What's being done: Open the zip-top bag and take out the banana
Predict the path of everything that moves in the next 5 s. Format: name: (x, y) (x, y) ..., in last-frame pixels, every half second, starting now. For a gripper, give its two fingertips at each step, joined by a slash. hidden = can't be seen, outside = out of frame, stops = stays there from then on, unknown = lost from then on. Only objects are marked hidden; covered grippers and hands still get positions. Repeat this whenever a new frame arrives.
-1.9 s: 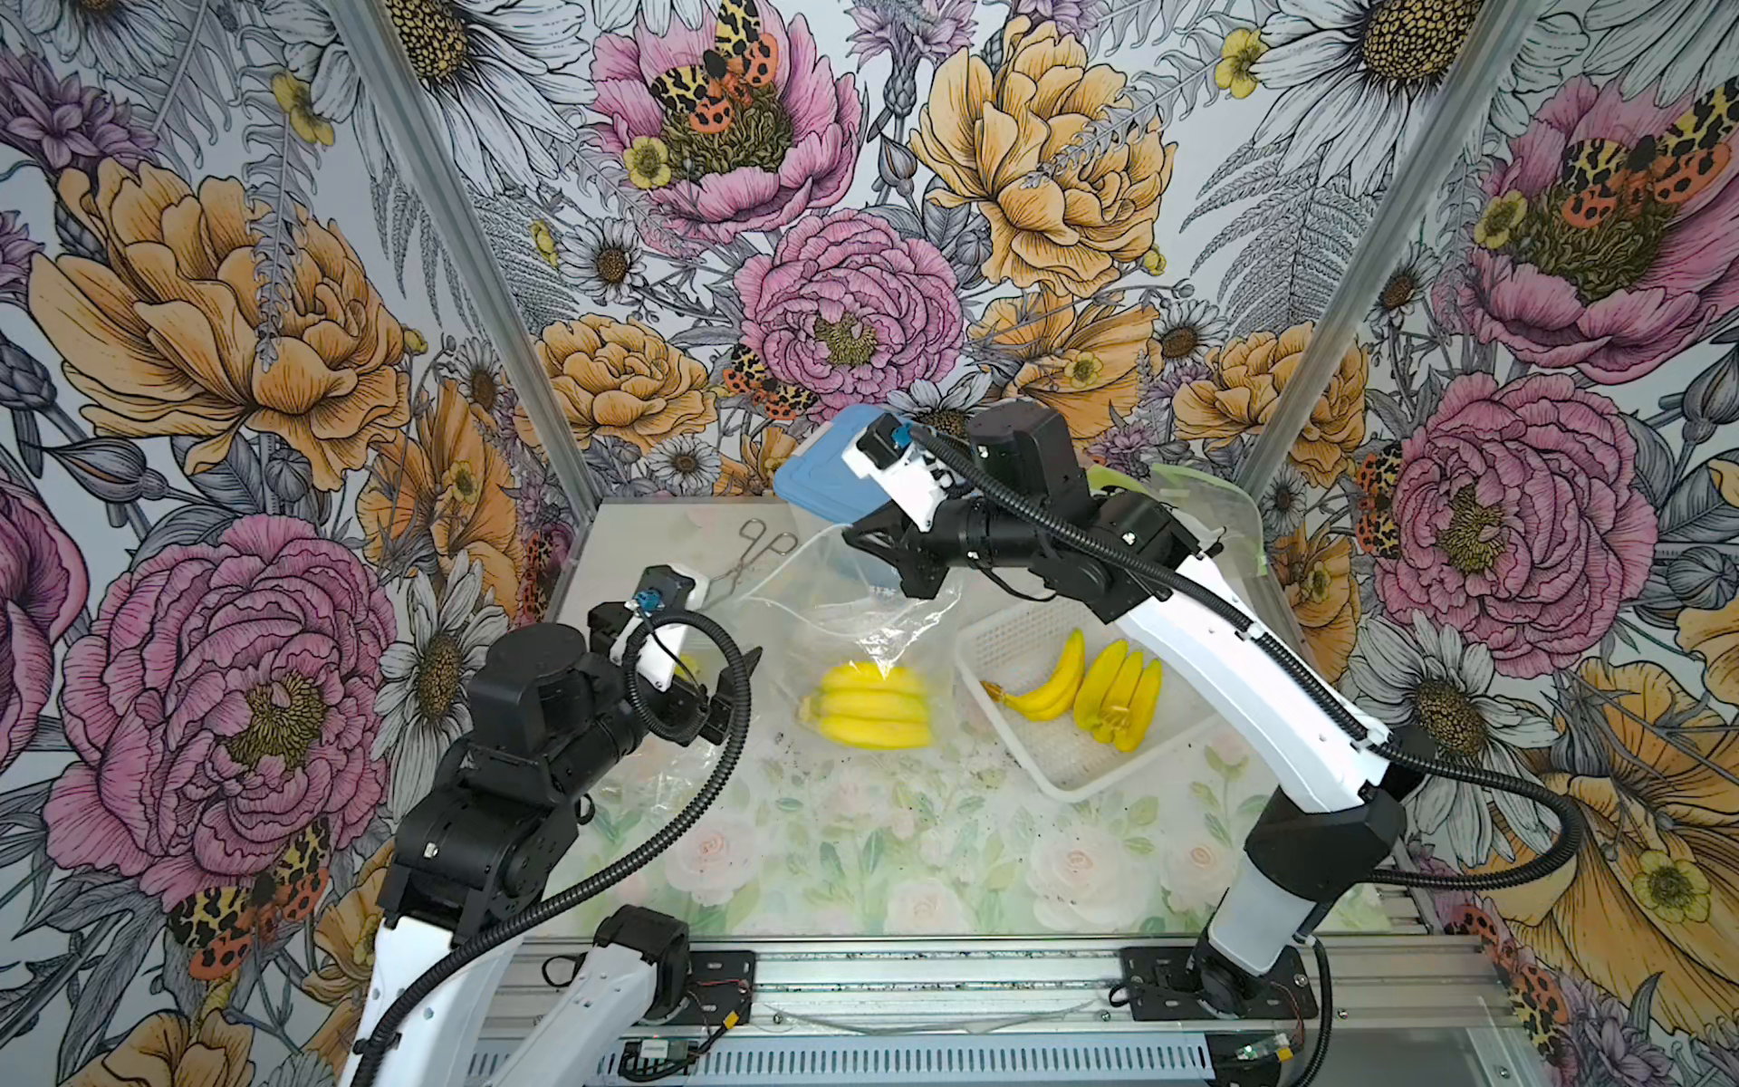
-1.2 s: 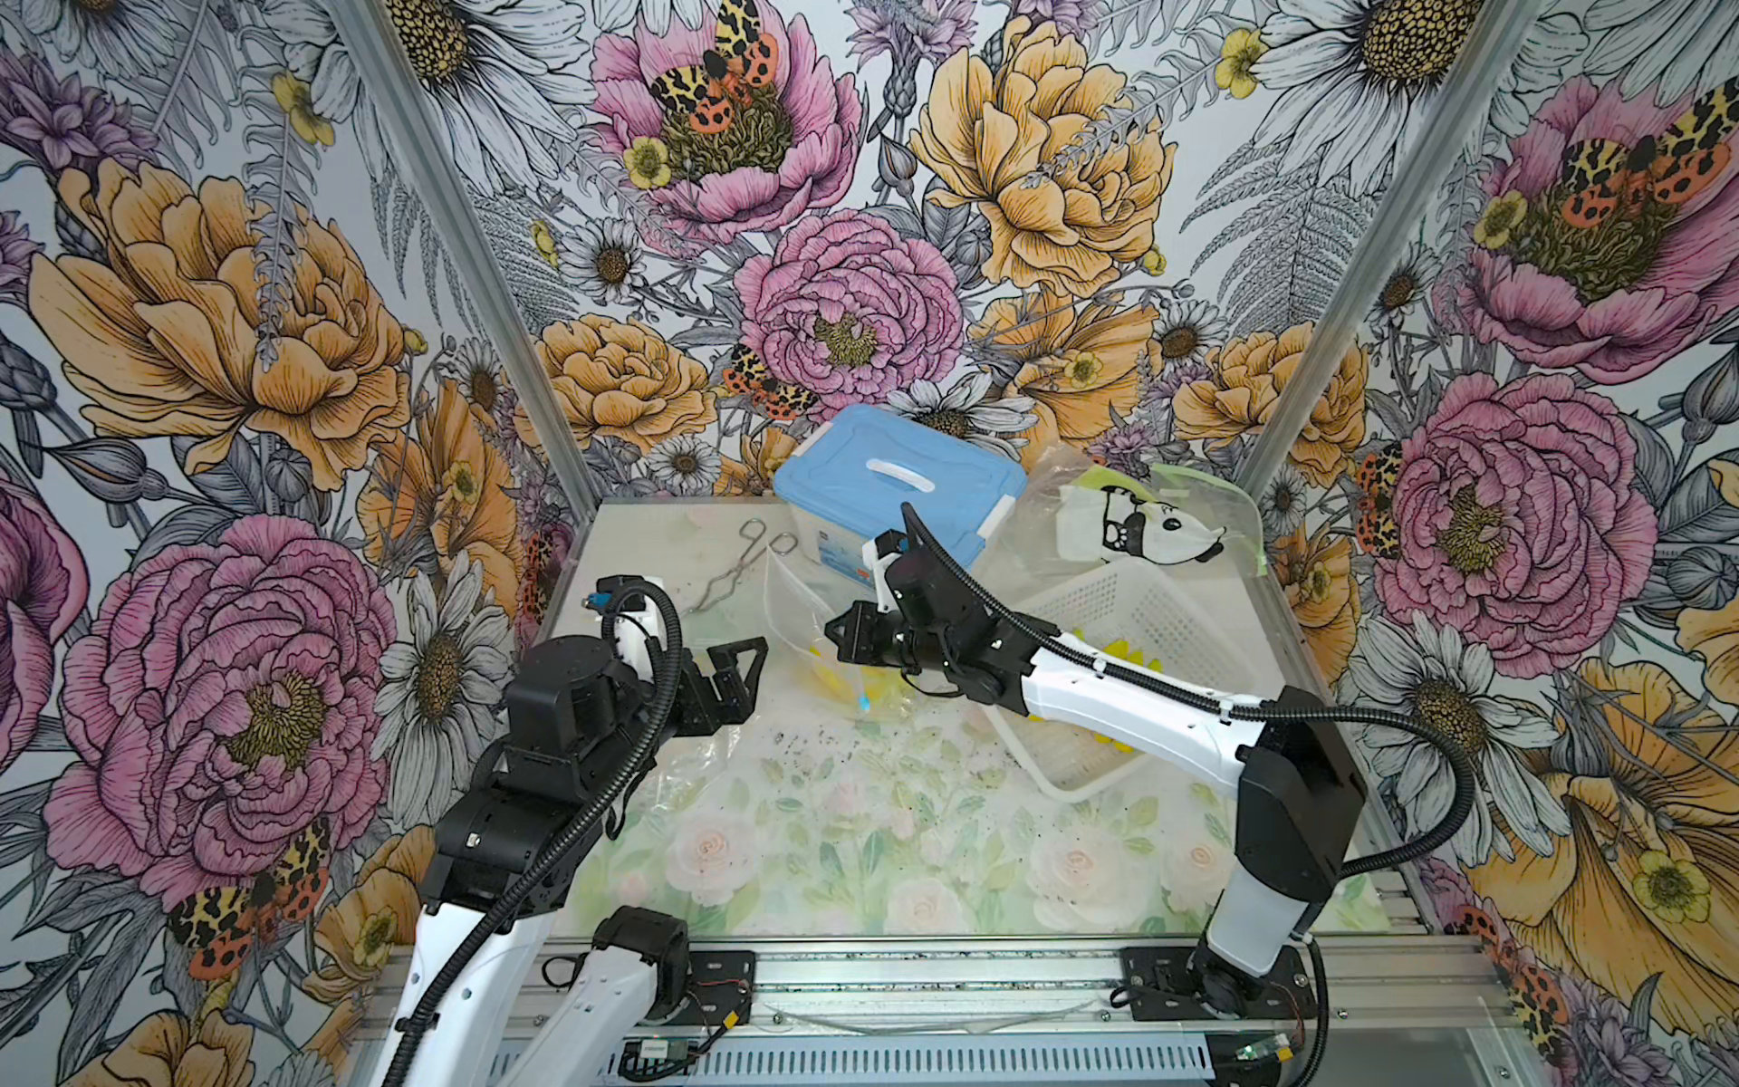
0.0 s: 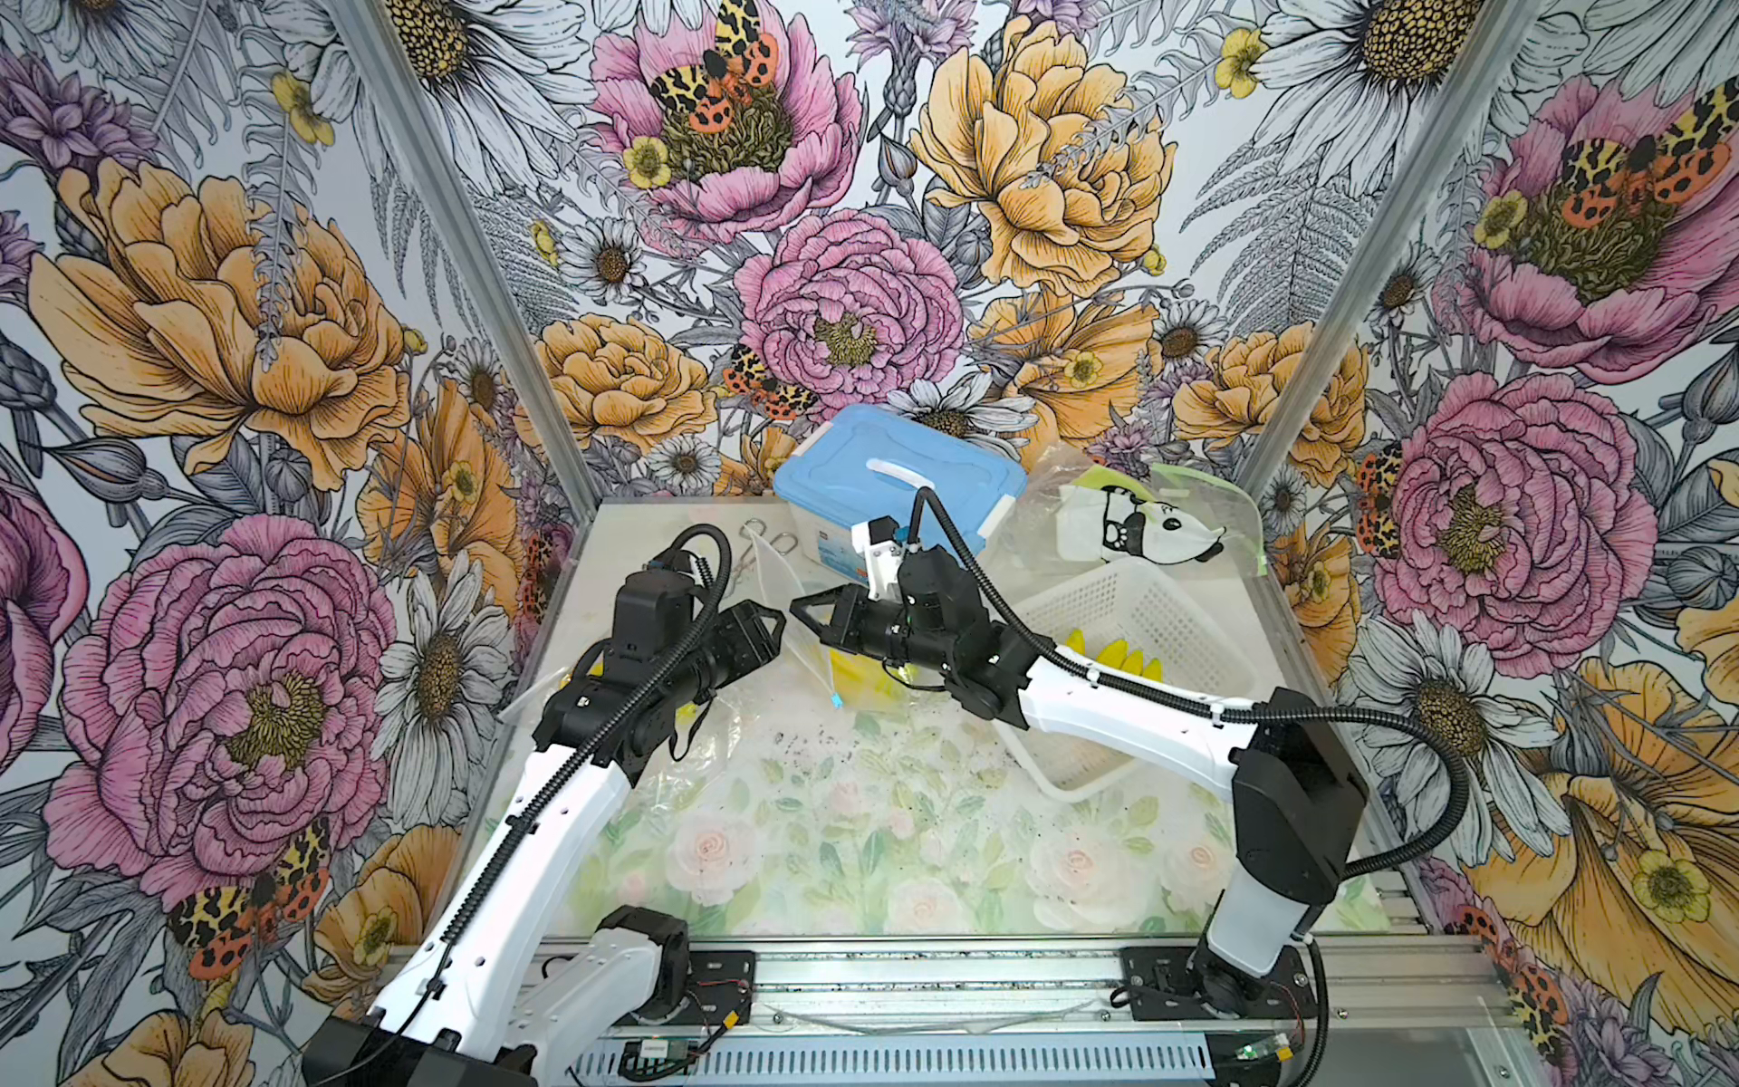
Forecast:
clear zip-top bag: (842, 633) (813, 628) (801, 649) (851, 695) (866, 693) (867, 695) (849, 689) (839, 693) (830, 700) stops
yellow banana bunch: (864, 671) (823, 665) (776, 681) (798, 723) (810, 725) (812, 726) (802, 719) (793, 711) (787, 703) stops
robot's left gripper: (747, 638)/(782, 618) (752, 604)/(753, 603) (739, 548)/(739, 548) (855, 636)/(856, 636) (893, 633)/(894, 633) (896, 633)/(897, 633) (899, 626)/(900, 626) (892, 630)/(893, 630) (897, 630)/(898, 630) (916, 649)/(917, 649) (767, 626)/(805, 608)
robot's right gripper: (793, 605)/(793, 605) (796, 596)/(797, 596) (870, 564)/(871, 565) (962, 671)/(963, 671) (999, 631)/(1008, 634) (924, 624)/(925, 624) (887, 687)/(888, 686) (873, 725)/(873, 724) (855, 721)/(856, 721) (836, 712)/(837, 712) (842, 716)/(843, 716)

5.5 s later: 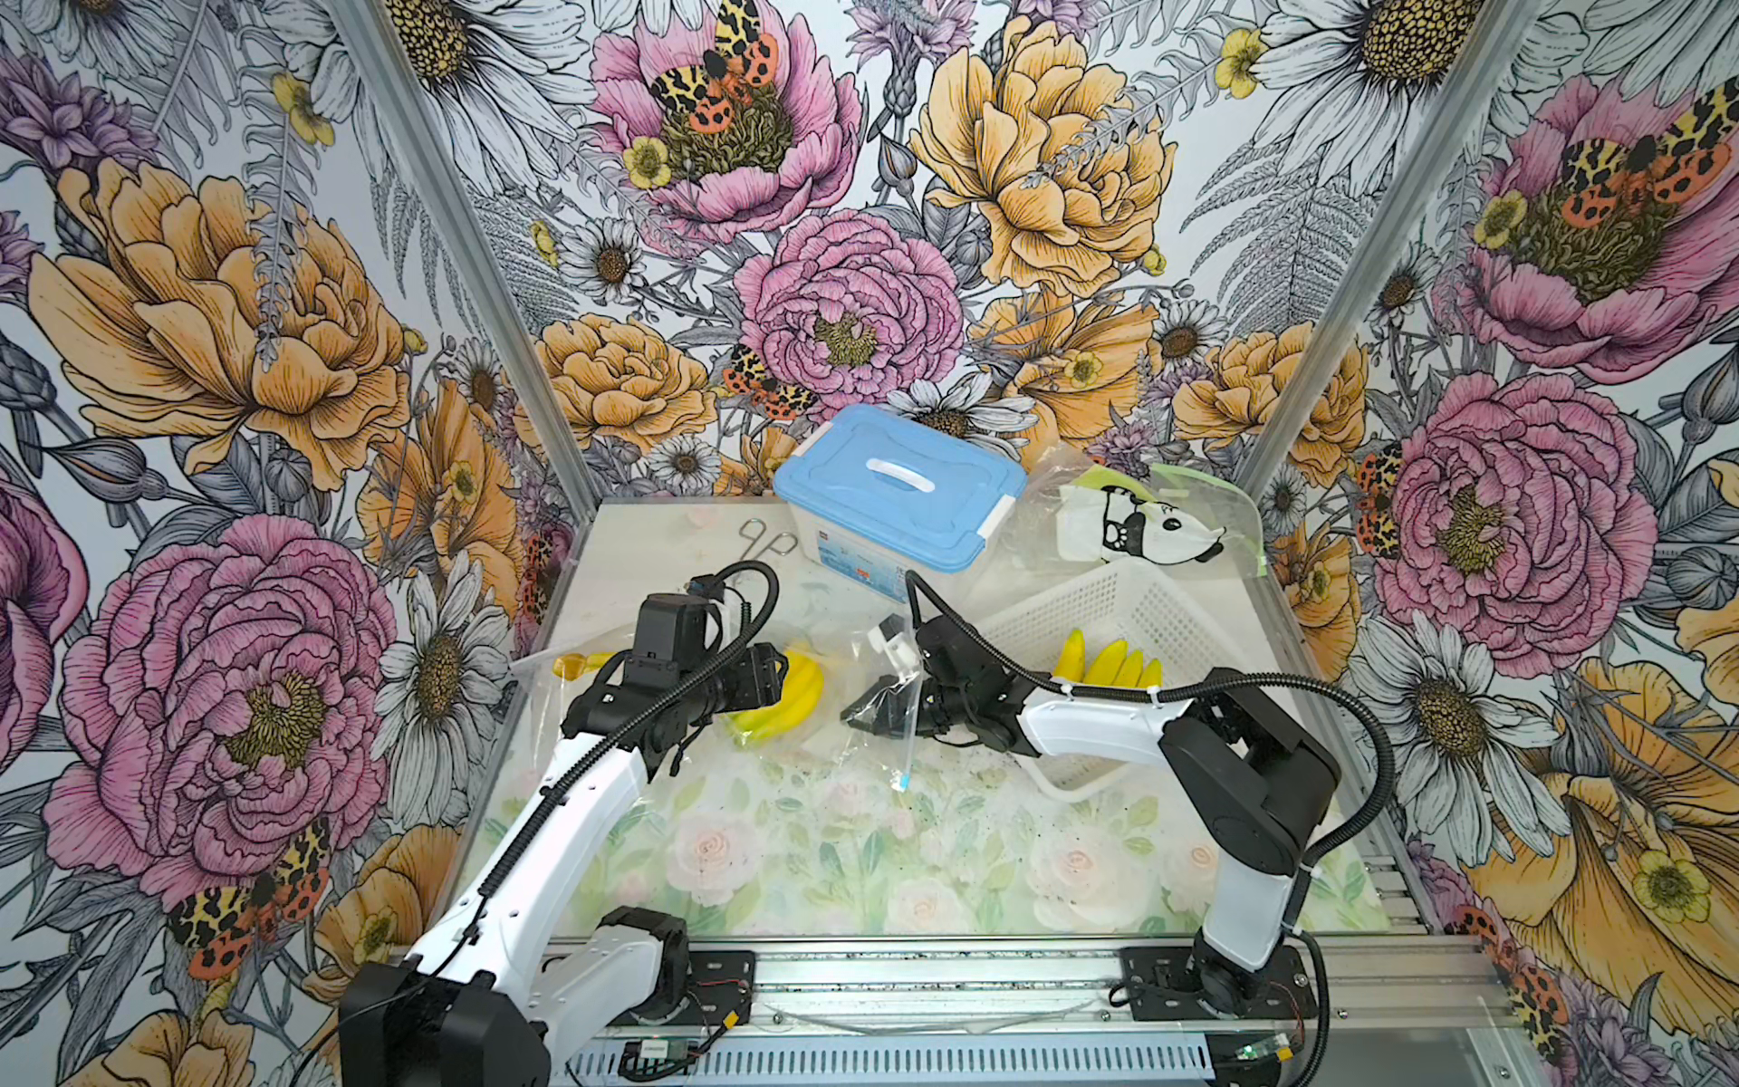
clear zip-top bag: (826, 704) (824, 702) (821, 696) (821, 688) (823, 685) (822, 673) (822, 666) (835, 664) (843, 665) (839, 682) (835, 703)
yellow banana bunch: (780, 693) (778, 691) (783, 685) (785, 679) (785, 677) (777, 651) (777, 638) (792, 655) (797, 676) (786, 686) (775, 702)
robot's left gripper: (737, 670)/(786, 664) (735, 678)/(783, 674) (745, 677)/(783, 675) (767, 678)/(786, 676) (761, 693)/(797, 684) (784, 681)/(797, 676) (776, 650)/(788, 644) (787, 668)/(801, 662) (799, 681)/(815, 679) (751, 650)/(766, 644) (774, 726)/(790, 721)
robot's right gripper: (843, 717)/(843, 717) (838, 713)/(839, 713) (834, 711)/(835, 712) (825, 710)/(836, 713) (823, 709)/(834, 712) (823, 706)/(834, 709) (826, 704)/(838, 707) (829, 674)/(843, 677) (818, 666)/(827, 669) (840, 694)/(842, 695) (854, 727)/(857, 728)

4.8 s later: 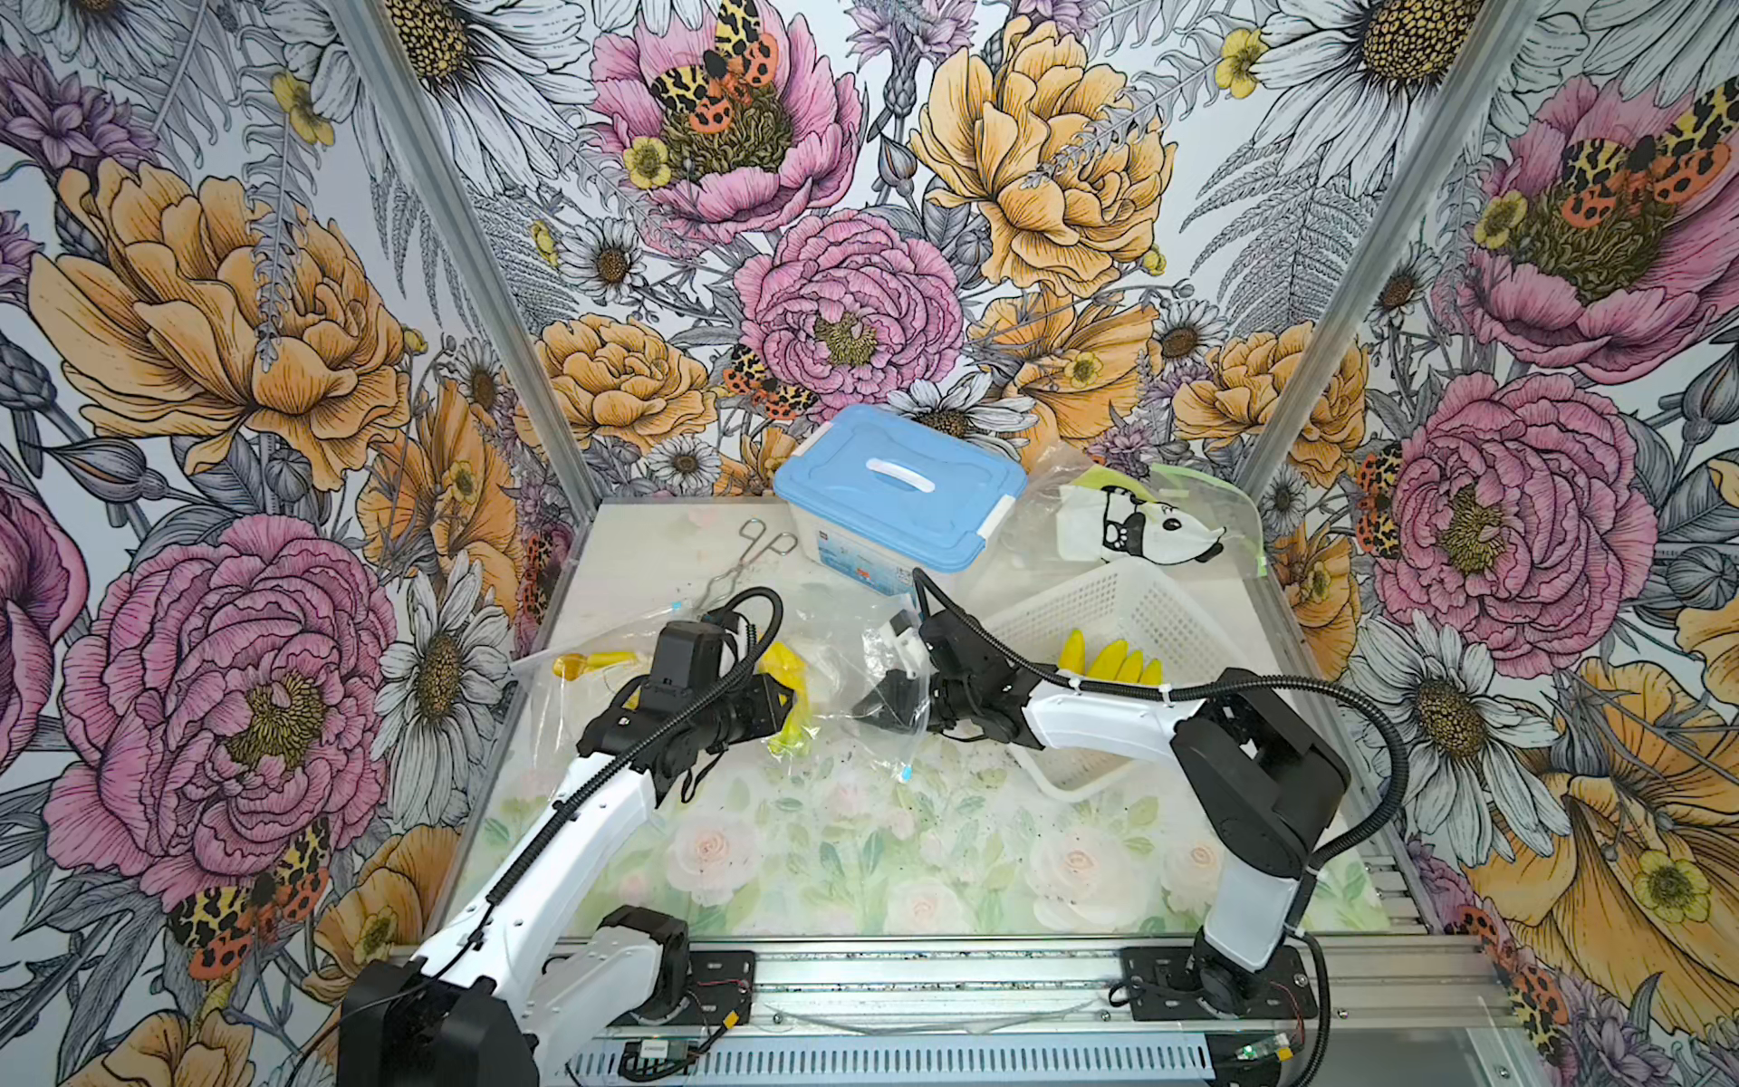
clear zip-top bag: (837, 693) (831, 717) (818, 723) (809, 723) (805, 720) (817, 706) (813, 705) (813, 708) (810, 710) (808, 707) (803, 695)
yellow banana bunch: (780, 693) (769, 715) (750, 704) (751, 704) (757, 710) (773, 737) (769, 741) (770, 745) (773, 745) (766, 732) (746, 702)
robot's left gripper: (776, 702)/(792, 697) (767, 722)/(784, 718) (748, 713)/(764, 707) (740, 698)/(753, 690) (751, 705)/(762, 697) (735, 745)/(784, 711) (674, 729)/(722, 680) (707, 729)/(736, 696) (732, 713)/(732, 712) (736, 663)/(736, 663) (779, 655)/(779, 655)
robot's right gripper: (852, 713)/(855, 714) (858, 753)/(859, 753) (863, 766)/(864, 766) (864, 764)/(865, 764) (860, 754)/(882, 751) (836, 708)/(862, 701) (828, 706)/(853, 700) (807, 721)/(829, 714) (791, 721)/(817, 715) (780, 727)/(812, 723) (777, 720)/(817, 721)

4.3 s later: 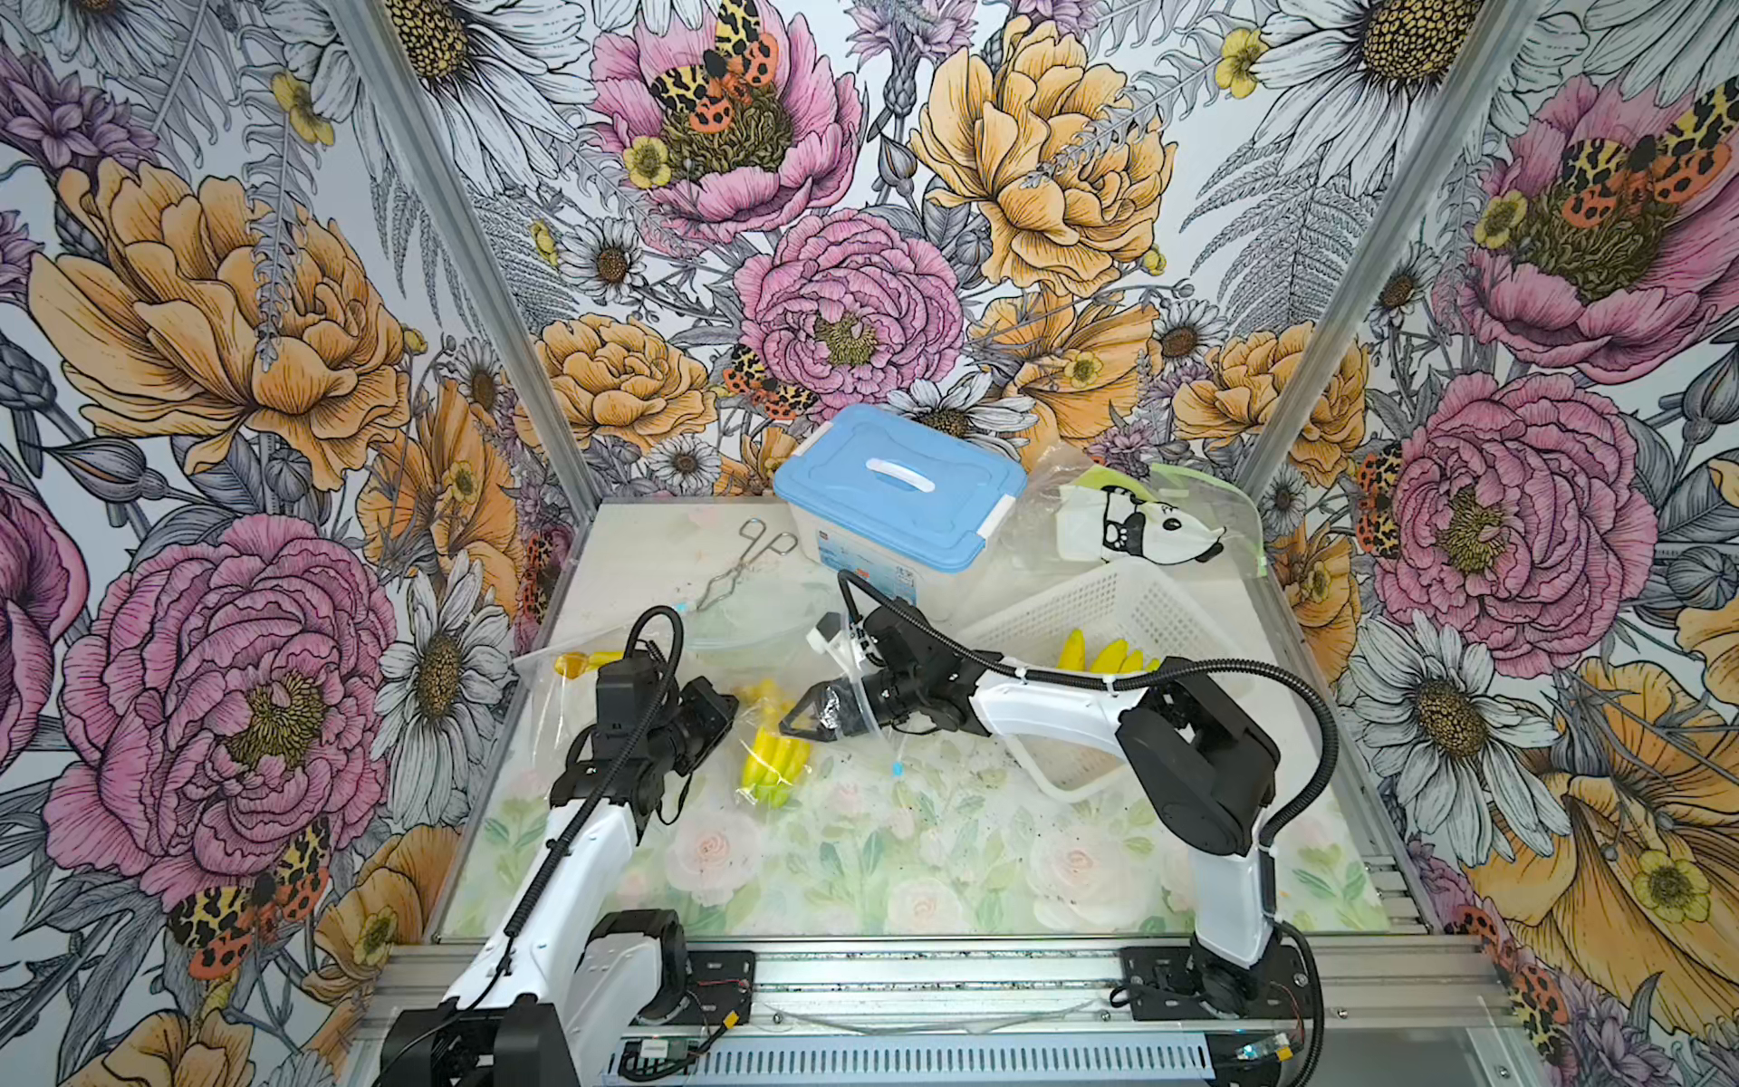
clear zip-top bag: (810, 712) (805, 700) (807, 685) (814, 672) (822, 660) (825, 644) (827, 630) (830, 632) (828, 652) (819, 679) (815, 705)
yellow banana bunch: (774, 745) (754, 714) (742, 690) (748, 682) (754, 673) (763, 656) (769, 646) (772, 657) (790, 675) (822, 691) (851, 710)
robot's left gripper: (736, 701)/(736, 701) (782, 651)/(783, 650) (742, 648)/(742, 647) (768, 626)/(768, 625) (796, 631)/(796, 631) (809, 614)/(810, 613) (818, 615)/(818, 614) (775, 612)/(775, 612) (721, 631)/(722, 631) (693, 682)/(693, 681) (705, 711)/(705, 710)
robot's right gripper: (781, 728)/(812, 722) (774, 719)/(813, 717) (792, 704)/(828, 710) (782, 684)/(809, 694) (779, 680)/(806, 691) (783, 680)/(821, 689) (786, 645)/(804, 647) (791, 639)/(800, 641) (818, 666)/(828, 668) (864, 670)/(875, 671) (875, 680)/(886, 681)

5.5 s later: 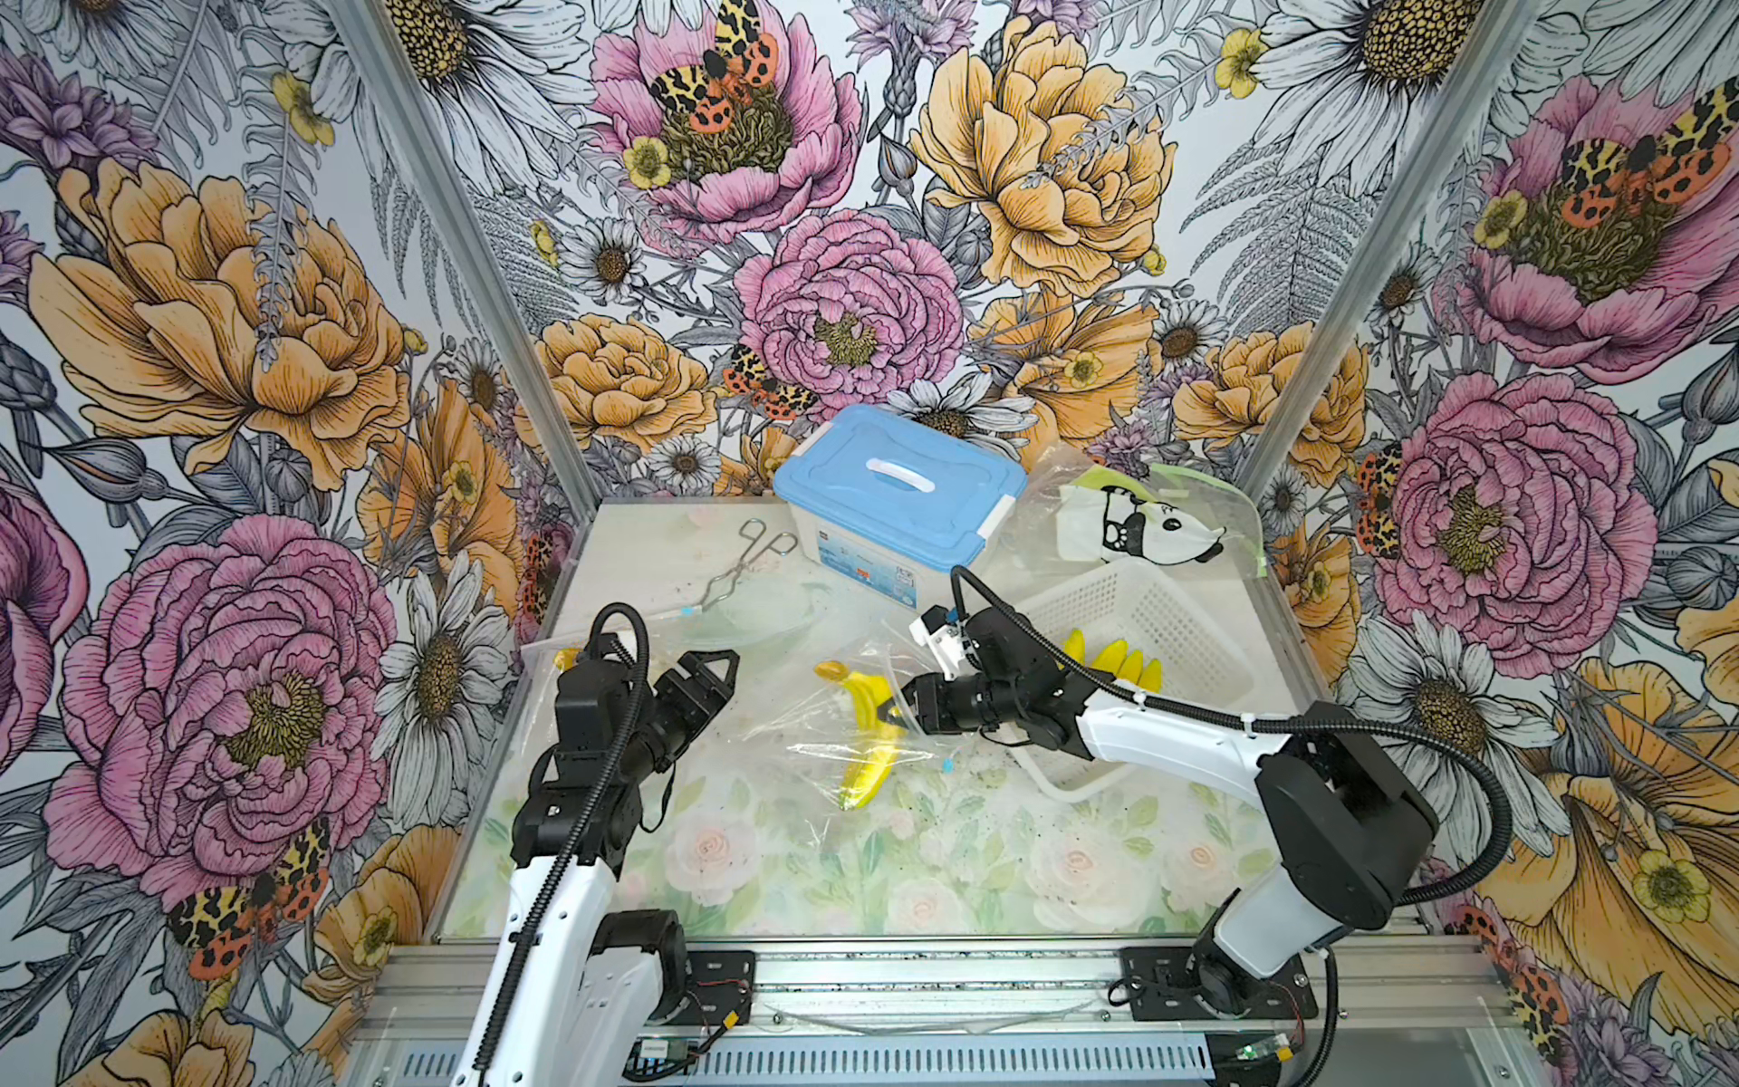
clear zip-top bag: (829, 726) (831, 764) (829, 772) (829, 772) (826, 772) (836, 764) (855, 748) (856, 742) (860, 731) (869, 734) (847, 730)
yellow banana bunch: (867, 736) (858, 769) (853, 777) (853, 775) (848, 777) (853, 772) (861, 749) (869, 745) (878, 721) (890, 625) (981, 596)
robot's left gripper: (703, 697)/(737, 657) (773, 733)/(809, 707) (790, 719)/(820, 699) (792, 719)/(822, 700) (794, 721)/(823, 702) (764, 698)/(798, 679) (802, 695)/(831, 690) (820, 690)/(821, 690) (797, 697)/(797, 696) (828, 713)/(829, 712) (803, 711)/(804, 711)
robot's right gripper: (880, 713)/(892, 714) (856, 761)/(880, 759) (829, 749)/(880, 744) (830, 746)/(870, 738) (831, 737)/(854, 733) (848, 734)/(861, 732) (858, 710)/(871, 708) (863, 708)/(876, 706) (882, 680)/(896, 677) (912, 592)/(928, 590) (993, 491)/(1011, 493)

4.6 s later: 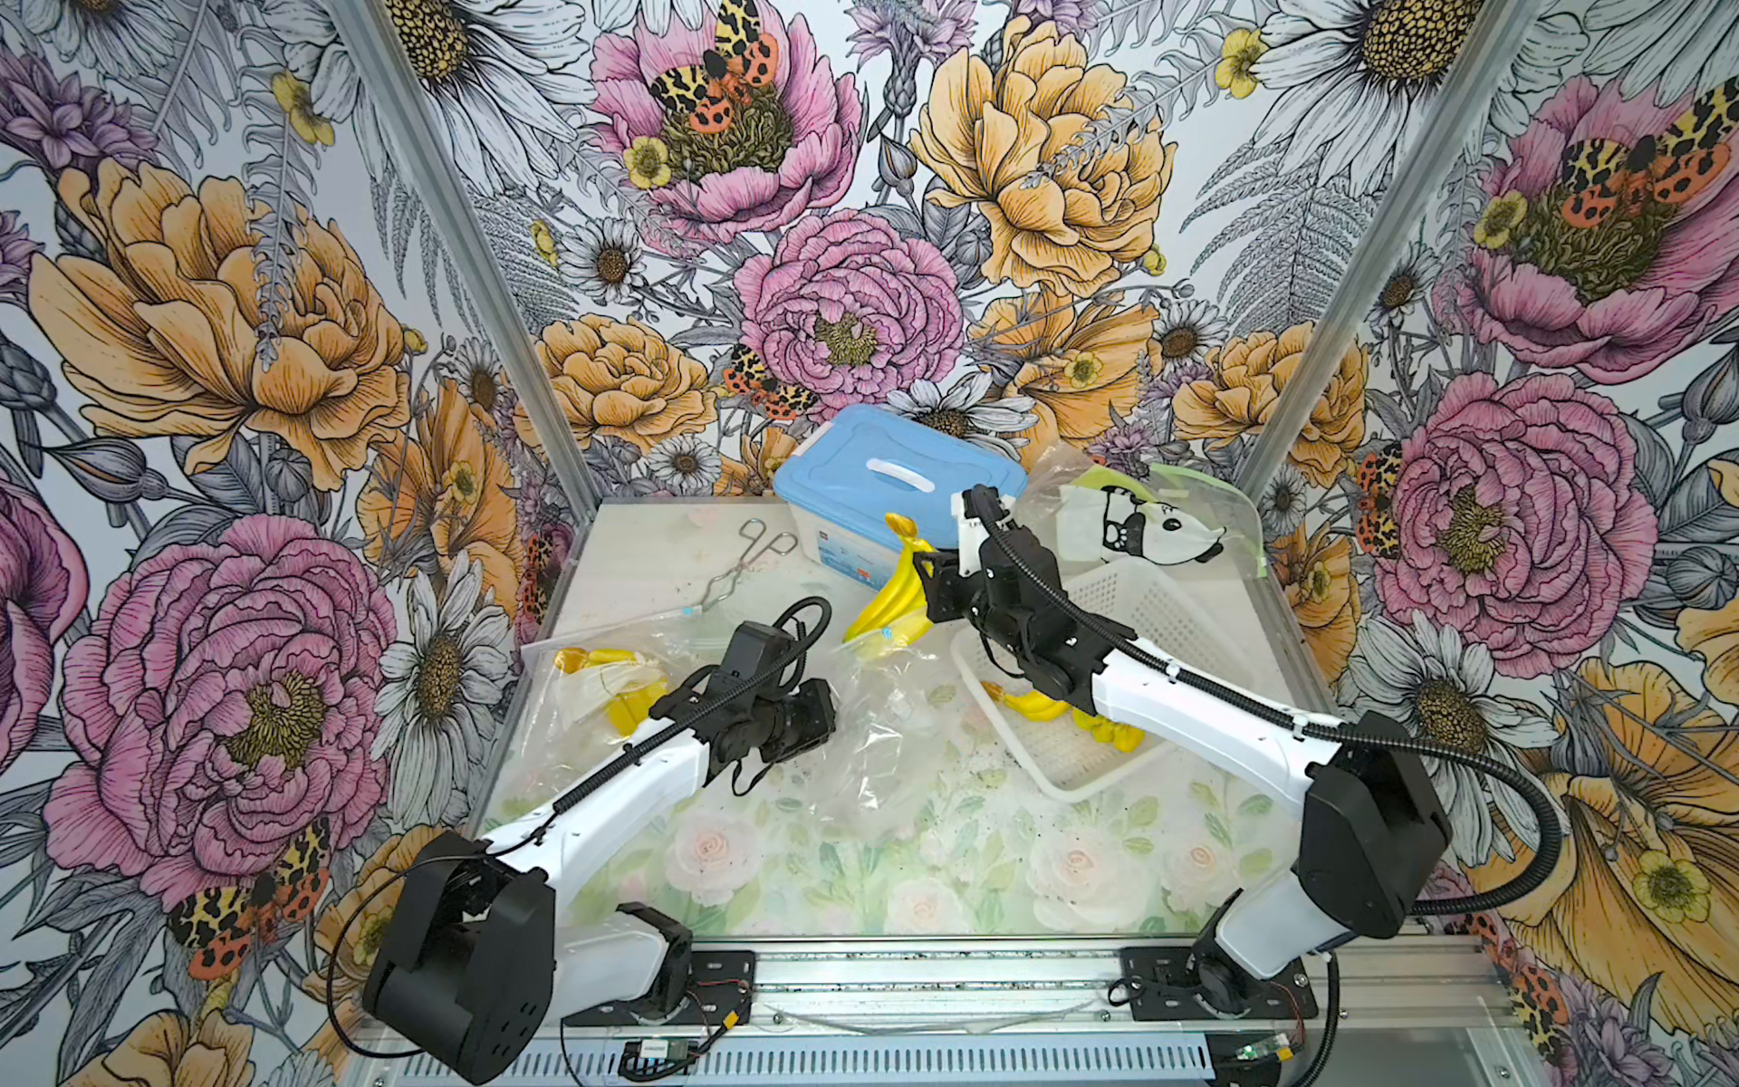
clear zip-top bag: (872, 736) (838, 728) (814, 718) (806, 697) (777, 651) (745, 600) (739, 582) stops
yellow banana bunch: (894, 592) (1013, 597) (1102, 609) (1122, 633) (1124, 645) (1122, 649) (1122, 652) (1123, 646) stops
robot's left gripper: (840, 722)/(841, 722) (777, 702)/(778, 702) (763, 678)/(764, 677) (766, 658)/(766, 657) (757, 593)/(758, 593) (698, 536)/(699, 536) (684, 541)/(716, 490) (641, 572)/(700, 525) (575, 713)/(638, 654) (578, 728)/(646, 672) (579, 731)/(648, 675)
robot's right gripper: (919, 556)/(935, 554) (1057, 490)/(1074, 494) (1150, 593)/(1165, 601) (1146, 594)/(1186, 623) (1160, 574)/(1210, 611) (1079, 589)/(1127, 615) (1007, 577)/(1056, 593) (823, 666)/(871, 666) (683, 721)/(720, 728) (642, 748)/(680, 750) (662, 763)/(705, 758)

